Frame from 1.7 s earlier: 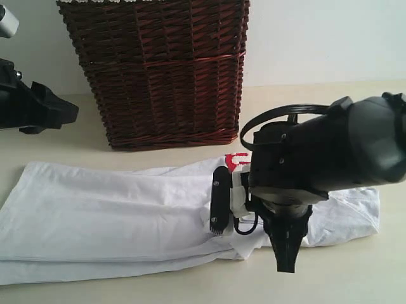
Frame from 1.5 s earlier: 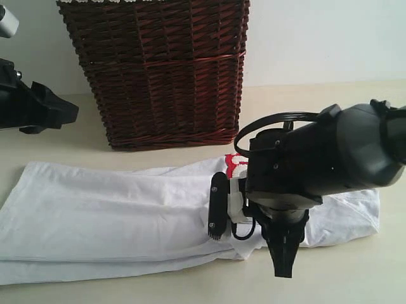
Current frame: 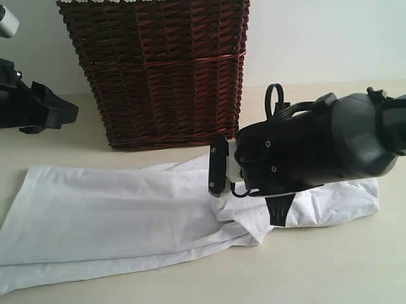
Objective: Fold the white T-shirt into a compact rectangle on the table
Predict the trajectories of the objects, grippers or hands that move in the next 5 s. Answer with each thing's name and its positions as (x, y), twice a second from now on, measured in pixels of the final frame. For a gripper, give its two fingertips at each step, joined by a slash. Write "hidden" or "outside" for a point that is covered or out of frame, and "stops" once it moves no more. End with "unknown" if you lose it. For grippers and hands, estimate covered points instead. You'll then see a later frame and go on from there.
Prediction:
white T-shirt: (183, 211) (183, 211) (183, 211) (183, 211) (183, 211) (183, 211) (187, 214) (191, 217) stops
robot's left gripper: (55, 107)/(78, 116) (55, 108)/(79, 117) (56, 109)/(79, 118) (57, 111)/(80, 120) (58, 112)/(80, 120) (68, 134)/(89, 143) (73, 149)/(93, 158) (77, 170)/(79, 171) (18, 178)/(41, 177) outside outside
robot's right gripper: (284, 174)/(284, 156) (265, 138)/(272, 117) (254, 187)/(254, 186) (243, 178)/(243, 178) (242, 157)/(242, 157) (284, 210)/(284, 210) (304, 233)/(304, 233) (302, 167)/(316, 146) (391, 173)/outside (380, 185)/outside (377, 194)/outside

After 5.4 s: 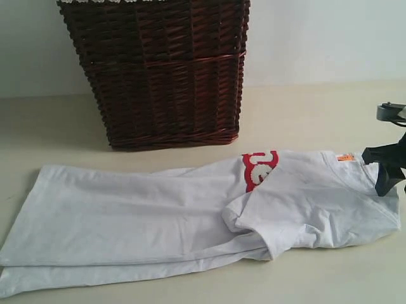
robot's right gripper: (376, 194)/outside (376, 193)/outside (376, 193)/outside (376, 193)/outside (376, 193)/outside (376, 193)/outside (376, 193)/outside (376, 193)/outside (376, 193)/outside (375, 187)/(404, 188) (367, 182)/(397, 188)

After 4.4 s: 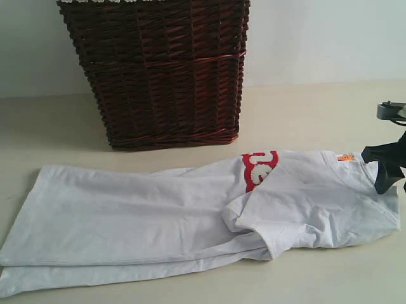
white T-shirt: (192, 217) (192, 217) (192, 217) (192, 217) (190, 217) (193, 218) (255, 214) (241, 207) (160, 215) stops
robot's right gripper: (376, 192)/(405, 193) (367, 178)/(397, 183) (377, 183)/outside (363, 177)/(391, 185) (346, 176)/(371, 193) (352, 194)/(356, 197) outside (303, 121)/(308, 122) (102, 188)/(110, 186) (31, 204)/(65, 193) (192, 200)/(200, 191)

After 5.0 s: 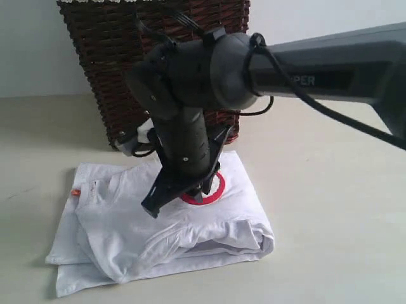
robot's right gripper: (192, 200)/(200, 191) (167, 169)/(167, 169) (196, 109)/(196, 109) (343, 160)/(343, 159) outside outside outside outside outside outside outside

